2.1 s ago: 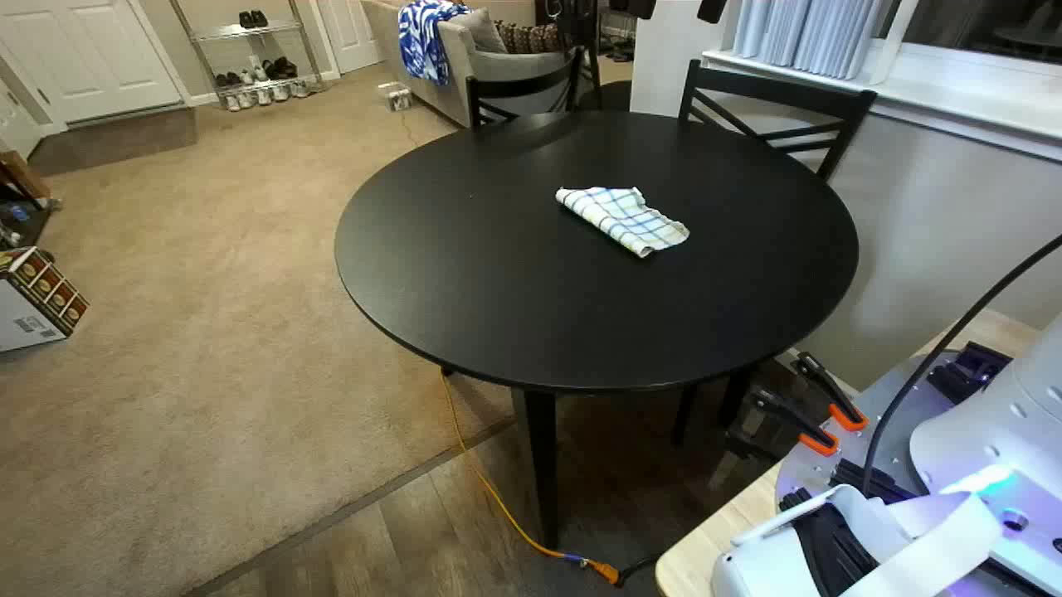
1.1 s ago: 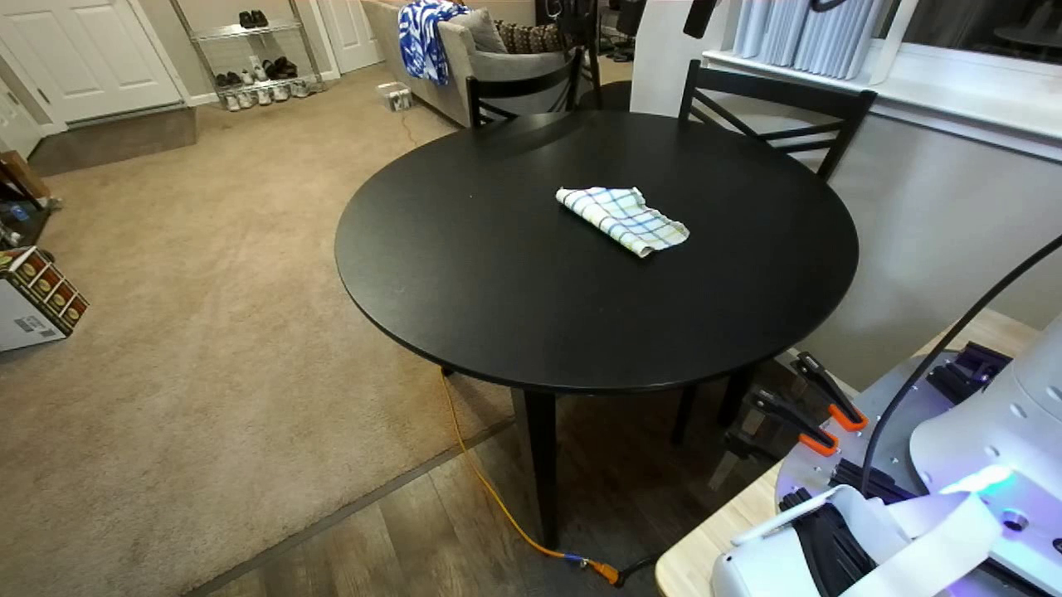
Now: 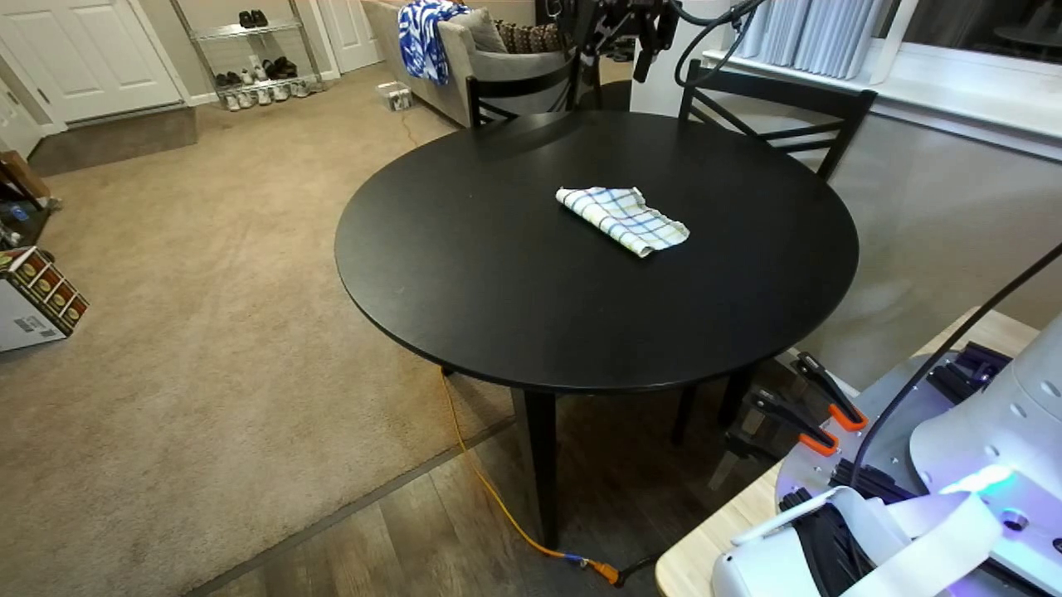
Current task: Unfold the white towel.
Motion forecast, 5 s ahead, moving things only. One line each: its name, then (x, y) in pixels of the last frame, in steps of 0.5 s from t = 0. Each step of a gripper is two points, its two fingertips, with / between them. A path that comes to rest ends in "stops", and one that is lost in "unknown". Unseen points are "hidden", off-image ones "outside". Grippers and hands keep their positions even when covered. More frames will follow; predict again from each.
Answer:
gripper: (637, 81)/(590, 84) (623, 79)/(579, 83) (640, 107)/(599, 112) (645, 131)/(605, 135) (640, 137)/(602, 141) (640, 140)/(602, 143) (649, 168)/(611, 172) (649, 181)/(613, 184) (641, 186)/(605, 188) (643, 185)/(608, 185) (638, 194)/(603, 192)

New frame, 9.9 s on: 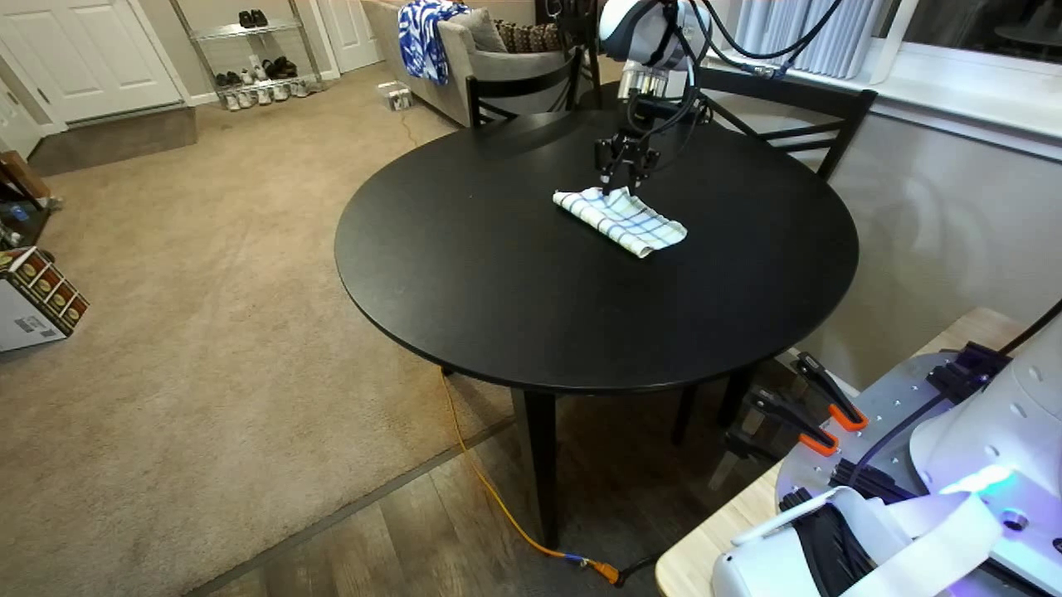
gripper: (628, 199)/(607, 196) (619, 199)/(616, 198) (608, 189)/(607, 189) (599, 189)/(598, 189) (587, 200)/(586, 200) (575, 204)/(574, 204) (568, 214)/(567, 214) (558, 225)/(557, 225) (558, 224)/(557, 224) (565, 234)/(564, 235) (572, 223)/(571, 223)

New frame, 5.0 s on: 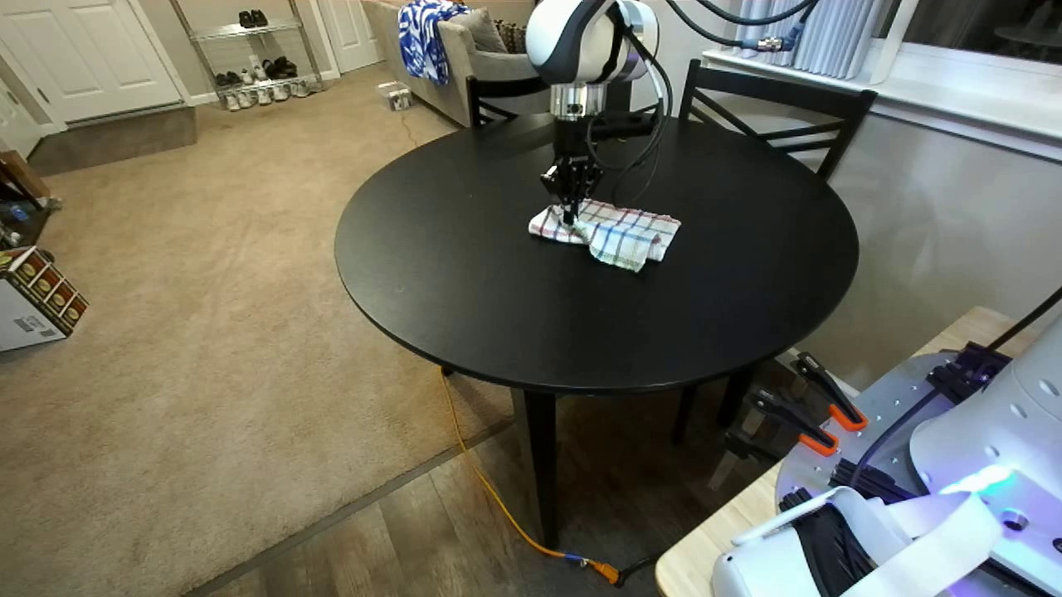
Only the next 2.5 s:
white plaid towel: (609, 232) (614, 240) (616, 250) stops
gripper: (572, 223)/(571, 223) (584, 243)/(583, 243) (599, 267)/(594, 270) (611, 264)/(592, 275) (614, 237)/(584, 252) (614, 226)/(583, 238)

